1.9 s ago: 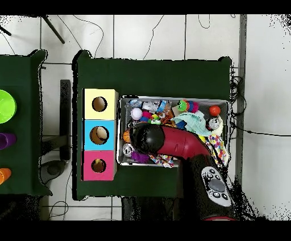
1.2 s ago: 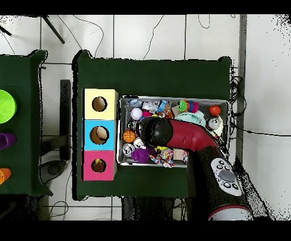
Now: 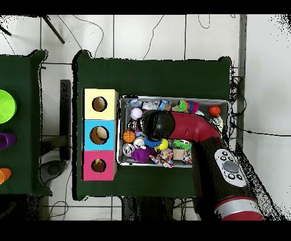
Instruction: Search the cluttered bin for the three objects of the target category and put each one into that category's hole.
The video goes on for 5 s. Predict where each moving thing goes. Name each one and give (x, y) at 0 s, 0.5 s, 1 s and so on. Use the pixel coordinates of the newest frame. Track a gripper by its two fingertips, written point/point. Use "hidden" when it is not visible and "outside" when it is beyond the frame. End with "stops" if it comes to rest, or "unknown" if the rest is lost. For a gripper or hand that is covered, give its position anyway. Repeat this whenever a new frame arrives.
gripper: (146, 123)/(155, 120) (146, 116)/(155, 113) (146, 107)/(155, 103) (152, 105)/(160, 102) (157, 106)/(165, 103) (162, 110)/(171, 107) (164, 113)/(172, 109) (164, 113)/(172, 110) (164, 114)/(173, 111) (166, 117)/(174, 114) (166, 120)/(174, 117)

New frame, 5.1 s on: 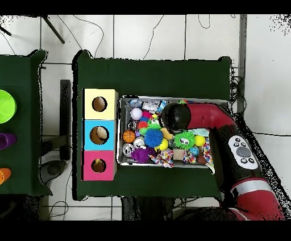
gripper: (166, 121)/(174, 118) (165, 122)/(173, 119) (166, 123)/(174, 120) (167, 124)/(175, 122) (167, 125)/(175, 122) (166, 126)/(174, 124) (163, 129)/(171, 127) (161, 130)/(169, 129) (157, 129)/(164, 127) (151, 125)/(159, 123) (152, 124)/(159, 122)

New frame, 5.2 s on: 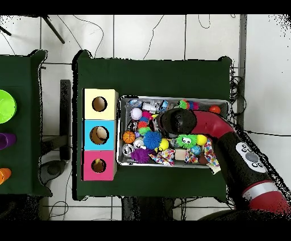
gripper: (152, 125)/(160, 123) (152, 127)/(160, 124) (154, 127)/(161, 124) (152, 127)/(160, 124) (150, 126)/(158, 122) (155, 119)/(163, 115) (160, 113)/(168, 109) (161, 111)/(169, 107) (164, 114)/(172, 109) (167, 116)/(175, 112) (169, 119)/(177, 115)

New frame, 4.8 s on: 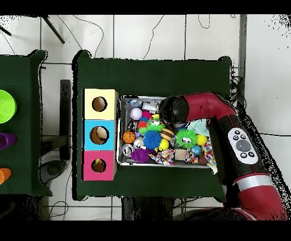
gripper: (168, 117)/(176, 113) (170, 120)/(178, 116) (171, 120)/(179, 117) (172, 121)/(180, 117) (171, 122)/(179, 120) (168, 128)/(175, 125) (163, 132)/(171, 129) (160, 127)/(168, 125) (158, 123)/(165, 120) (157, 121)/(164, 118) (155, 119)/(163, 114)

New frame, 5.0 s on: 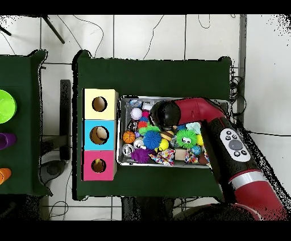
gripper: (156, 118)/(163, 114) (158, 116)/(166, 112) (159, 116)/(167, 112) (160, 116)/(167, 112) (163, 117)/(171, 113) (167, 118)/(174, 114) (168, 118)/(175, 115) (176, 120)/(176, 120) (178, 121)/(178, 121) (176, 122)/(176, 122) (167, 125)/(171, 124)

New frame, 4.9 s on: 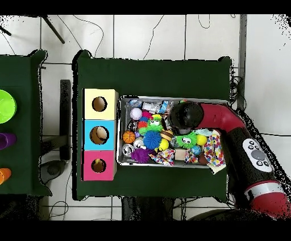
gripper: (169, 125)/(170, 124) (163, 128)/(171, 125) (163, 127)/(171, 125) (159, 125)/(167, 122) (158, 122)/(166, 119) (163, 119)/(170, 116) (166, 117)/(173, 113) (164, 118)/(172, 115) (164, 121)/(172, 118) (167, 125)/(175, 121) (170, 124)/(171, 123)

